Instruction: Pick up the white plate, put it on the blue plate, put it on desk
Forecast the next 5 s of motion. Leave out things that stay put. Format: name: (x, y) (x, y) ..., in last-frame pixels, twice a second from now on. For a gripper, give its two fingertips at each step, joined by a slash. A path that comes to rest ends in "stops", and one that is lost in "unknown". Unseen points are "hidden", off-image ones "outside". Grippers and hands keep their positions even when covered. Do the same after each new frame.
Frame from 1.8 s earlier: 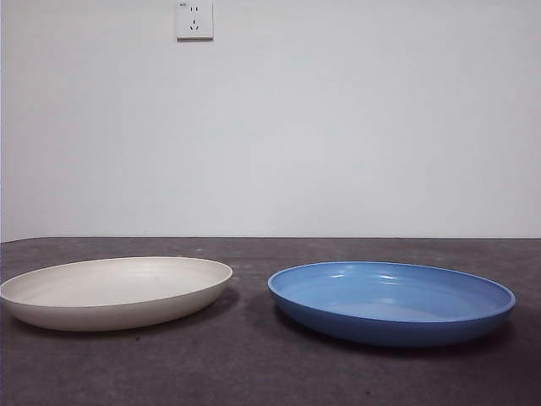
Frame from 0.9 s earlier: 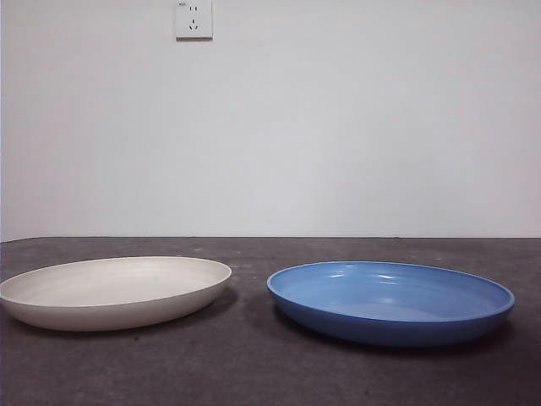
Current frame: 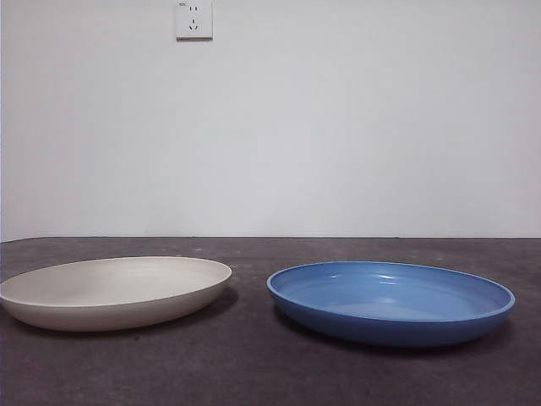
white plate: (116, 293) (116, 293) (116, 293) (116, 293) (116, 293) (116, 293) (116, 293) (116, 293) (116, 293) (118, 291) (129, 267)
left gripper: outside (53, 2)/(50, 7) (48, 16)/(45, 21) (34, 41)/(29, 48) (54, 68)/(12, 94) (69, 114)/(0, 156) (74, 196)/(3, 246) (91, 227)/(15, 280) (92, 242)/(22, 281) (62, 274)/(27, 281) (51, 262)/(35, 265)
right gripper: outside outside (483, 10)/(487, 15) (506, 41)/(511, 47) (506, 41)/(511, 47) (506, 41)/(511, 47) (507, 41)/(511, 47) (507, 41)/(511, 47) (507, 41)/(511, 47) (507, 41)/(511, 47) (523, 44)/(527, 50)

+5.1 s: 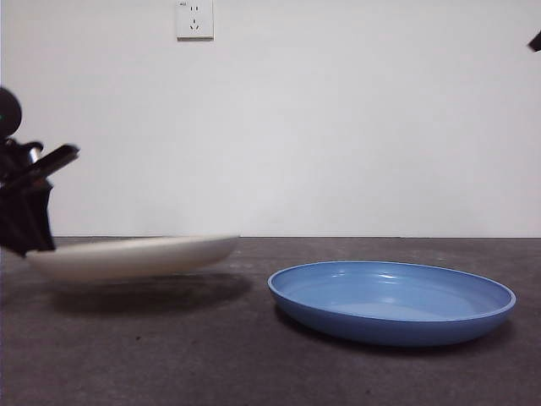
white plate: (133, 258) (204, 217) (324, 171) (373, 227) (388, 267) (387, 286) stops
left gripper: (52, 253)/(35, 259) (119, 206)/(102, 207) (225, 165)/(209, 169) (270, 212)/(255, 214) (296, 237)/(271, 241) (304, 208)/(254, 229) (292, 84)/(220, 136) outside outside outside outside
right gripper: (529, 45)/(533, 51) outside outside outside outside outside outside outside (498, 79)/(539, 127) (457, 146)/(536, 194) (429, 216)/(513, 262)

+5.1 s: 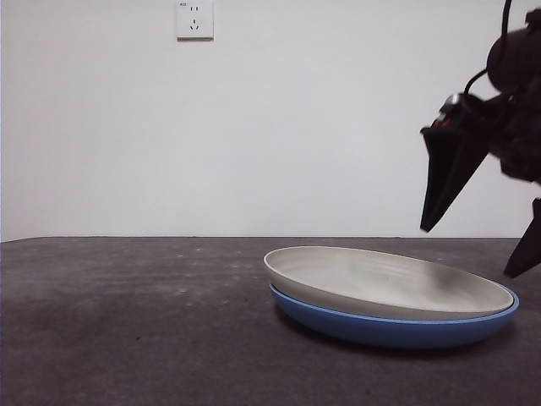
white plate: (387, 286) (387, 286) (384, 286) (369, 274) (345, 243) (248, 228) (240, 282) (248, 288) stops
blue plate: (393, 306) (393, 306) (390, 306) (375, 292) (353, 255) (256, 241) (246, 297) (252, 304) stops
right gripper: (424, 230)/(507, 275) (416, 252)/(497, 287) (429, 274)/(485, 289) (445, 278)/(470, 272) (424, 233)/(450, 222) (339, 222)/(363, 212) (333, 278)/(357, 270) (328, 275)/(372, 285) (351, 190)/(435, 217) (409, 45)/(500, 91) outside

